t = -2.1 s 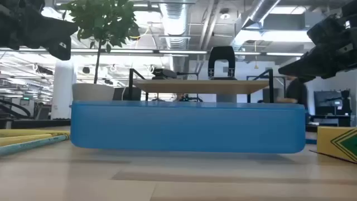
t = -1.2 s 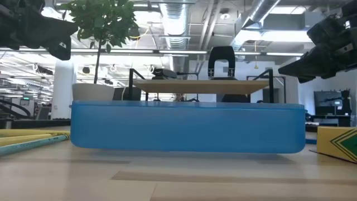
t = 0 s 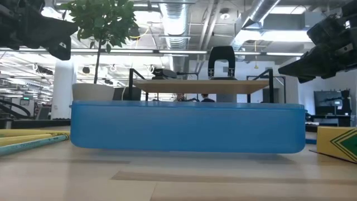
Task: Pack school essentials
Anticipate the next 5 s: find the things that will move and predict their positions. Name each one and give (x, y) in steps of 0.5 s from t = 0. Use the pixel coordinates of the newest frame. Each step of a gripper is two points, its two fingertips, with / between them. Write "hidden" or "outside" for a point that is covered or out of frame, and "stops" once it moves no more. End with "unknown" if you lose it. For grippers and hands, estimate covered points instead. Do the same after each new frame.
blue eraser: (315, 142) (315, 142) (315, 142) (315, 142) (315, 142) (315, 142) (315, 142) (314, 139) (314, 135) (287, 108) (241, 72)
robot's right gripper: (279, 73)/(278, 73) (279, 73)/(278, 73) (276, 58)/(275, 59) (269, 26)/(269, 27) (292, 71)/(291, 74) (306, 117)/(303, 118) (318, 136)/(309, 133) (329, 155)/(321, 150) (324, 139)/(322, 138) (293, 111)/(292, 112) (233, 56)/(232, 60)

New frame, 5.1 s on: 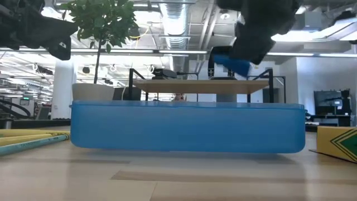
robot's left gripper: (76, 28)/(76, 28) (76, 28)/(76, 28) (76, 28)/(76, 28) (76, 28)/(76, 28) (76, 28)/(76, 28) (76, 28)/(76, 28) (76, 28)/(76, 28) (76, 28)/(76, 28) (78, 30)/(78, 30) (84, 33)/(84, 33) (83, 28)/(83, 28)
robot's right gripper: (231, 63)/(229, 67) (238, 108)/(234, 111) (245, 100)/(238, 107) (257, 64)/(249, 74) (283, 56)/(275, 63) (295, 57)/(290, 63) (309, 68)/(304, 73) (340, 92)/(335, 96) outside outside outside

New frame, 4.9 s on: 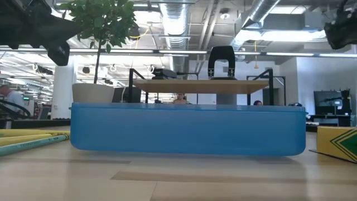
red and black scissors: hidden hidden hidden hidden hidden (349, 139) (326, 114) (262, 50) (195, 42) (165, 69) (167, 92)
robot's right gripper: outside outside outside outside outside outside (353, 129)/outside (258, 47)/(258, 54) (207, 48)/(206, 55) (186, 80)/(185, 84) (191, 103)/(189, 106)

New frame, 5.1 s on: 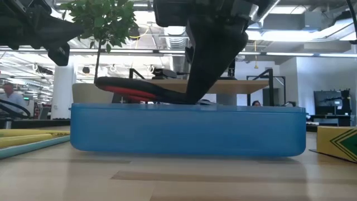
red and black scissors: (167, 97) (162, 146) stops
robot's right gripper: (191, 103)/(190, 106) (222, 101)/(218, 106) outside outside outside outside outside outside outside outside (349, 119)/outside

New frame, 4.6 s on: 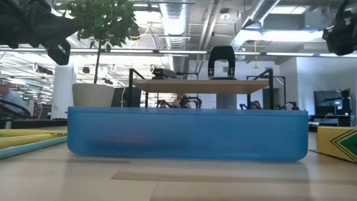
orange pencil: hidden hidden hidden hidden hidden hidden hidden hidden hidden (325, 98) (255, 65)
robot's right gripper: outside (344, 124)/outside outside outside (308, 86)/(308, 86) (344, 77)/(345, 78) outside outside outside outside (244, 56)/(244, 56)

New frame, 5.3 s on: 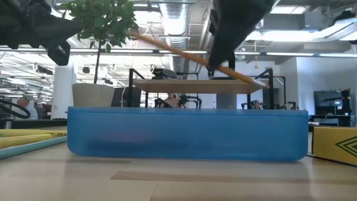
yellow pencil with black lettering: (33, 133) (33, 133) (33, 133) (33, 133) (33, 133) (33, 133) (33, 133) (33, 133) (69, 89) (136, 73) (177, 116)
robot's left gripper: (81, 28)/(81, 28) (81, 28)/(81, 28) (82, 29)/(82, 29) (73, 34)/(73, 34) (68, 62)/(68, 62) (54, 99)/(50, 97) (39, 135)/(27, 135) (38, 137)/(37, 137) (72, 87)/(72, 87) (142, 78)/(142, 77) (175, 117)/(174, 117)
robot's right gripper: (212, 69)/(212, 69) (217, 114)/(217, 114) (214, 111)/(211, 110) (205, 53)/(202, 59) outside/(203, 3) (220, 17)/(219, 28) (217, 18)/(217, 29) (216, 18)/(216, 28) (219, 4)/(218, 15) outside outside

